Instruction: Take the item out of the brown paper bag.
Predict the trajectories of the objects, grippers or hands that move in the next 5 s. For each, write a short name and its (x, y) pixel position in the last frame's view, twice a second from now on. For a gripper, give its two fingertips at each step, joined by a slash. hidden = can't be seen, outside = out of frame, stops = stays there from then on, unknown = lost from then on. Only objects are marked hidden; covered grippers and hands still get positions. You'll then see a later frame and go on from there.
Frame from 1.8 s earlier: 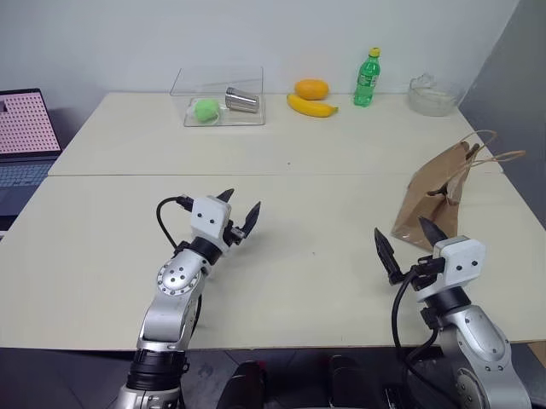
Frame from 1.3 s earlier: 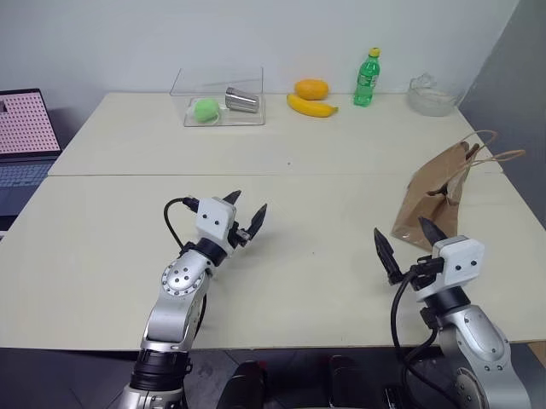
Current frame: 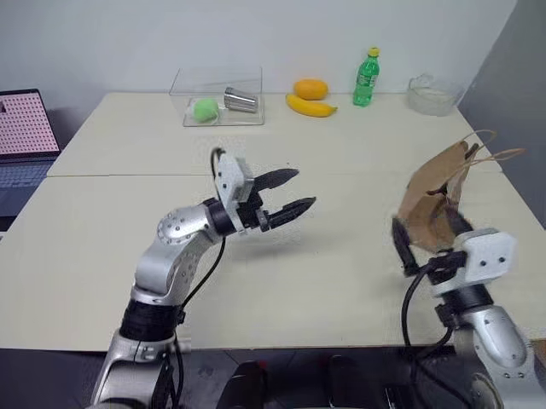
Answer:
brown paper bag: (433, 198) (433, 198) (433, 198) (433, 196) (421, 189) (377, 182) (317, 178) (284, 174) (283, 169) (280, 168) (278, 172)
left gripper: (299, 171)/(316, 199) (322, 179)/(334, 211) (321, 178)/(333, 211) (321, 178)/(333, 210) (309, 180)/(321, 211) (291, 197)/(305, 225) (273, 221)/(289, 247) (241, 222)/(263, 242) (229, 208)/(256, 226) (231, 203)/(259, 222) (239, 204)/(266, 223)
right gripper: (395, 216)/(447, 206) (444, 158)/(486, 162) (441, 138)/(482, 149) (453, 122)/(471, 126) (439, 106)/(442, 104) (380, 103)/(383, 100) (306, 109)/(308, 106) (263, 111)/(264, 108) (260, 106)/(262, 102) (255, 106)/(257, 102) (262, 131)/(260, 117)

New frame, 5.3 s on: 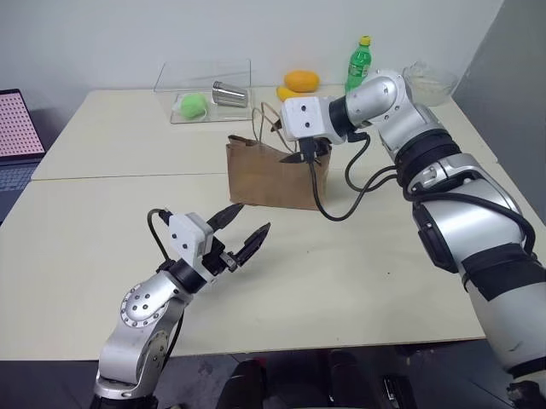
brown paper bag: (278, 172) (279, 172) (280, 172) (279, 172) (278, 172) (278, 172) (278, 172) (278, 172) (279, 172) (282, 186) (285, 203)
left gripper: (244, 204)/(270, 222) (247, 198)/(274, 218) (251, 195)/(277, 214) (252, 187)/(277, 206) (248, 190)/(270, 212) (242, 206)/(262, 230) (240, 200)/(260, 222) (233, 178)/(248, 192) (222, 104)/(229, 149) (231, 143)/(238, 172) (241, 191)/(245, 202)
right gripper: (279, 161)/(270, 130) (296, 169)/(297, 141) (314, 177)/(327, 152) (317, 193)/(339, 176) (311, 217)/(333, 207) (314, 204)/(333, 196) (314, 203)/(332, 191) (305, 223)/(326, 202) (312, 210)/(337, 187) (317, 214)/(341, 191) (321, 224)/(343, 201)

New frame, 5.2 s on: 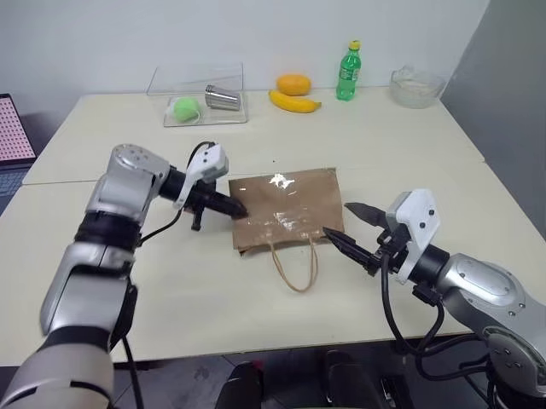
brown paper bag: (287, 210) (294, 216) (297, 216) (297, 215) (297, 213) (297, 209) (297, 206) (297, 201) stops
left gripper: (245, 210)/(247, 214) (267, 230)/(258, 262) (296, 235)/(283, 276) (320, 237)/(311, 263) (327, 222)/(322, 237) (329, 195)/(326, 204) (330, 167)/(330, 172) (330, 139)/(331, 142) (329, 140)/(330, 144) (329, 140)/(329, 143) (322, 128)/(323, 132)
right gripper: (322, 228)/(344, 204) (330, 251)/(349, 227) (335, 270)/(353, 246) (336, 288)/(352, 263) (328, 296)/(341, 274) (317, 295)/(324, 281) (305, 293)/(308, 288) (301, 283)/(309, 265) (313, 273)/(326, 243) (301, 243)/(317, 205) (282, 230)/(292, 192)

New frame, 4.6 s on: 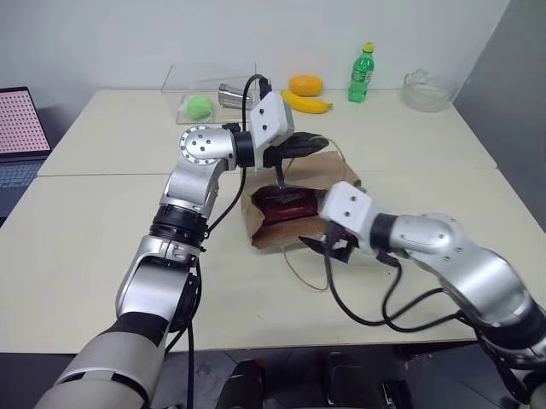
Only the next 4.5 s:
brown paper bag: (298, 200) (295, 199) (292, 202) (291, 197) (288, 190) (285, 188) (290, 185) (289, 185) (291, 184) (286, 172)
red ketchup bottle: (292, 205) (292, 206) (292, 210) (293, 210) (285, 207) (283, 142) (418, 147) (408, 215) (410, 218) (413, 220)
left gripper: (328, 140)/(329, 143) (321, 125)/(322, 129) (318, 122)/(319, 125) (316, 122)/(317, 125) (310, 123)/(310, 127) (308, 124)/(309, 128) (304, 119)/(305, 124) (309, 116)/(310, 119) (307, 118)/(308, 122) (282, 84)/(295, 112)
right gripper: (299, 237)/(316, 198) (277, 228)/(287, 191) (282, 224)/(286, 195) (284, 223)/(287, 197) (279, 222)/(283, 191) (276, 172)/(295, 138) (405, 161)/(422, 136) (403, 228)/(404, 203) (376, 240)/(393, 199) (313, 220)/(349, 194)

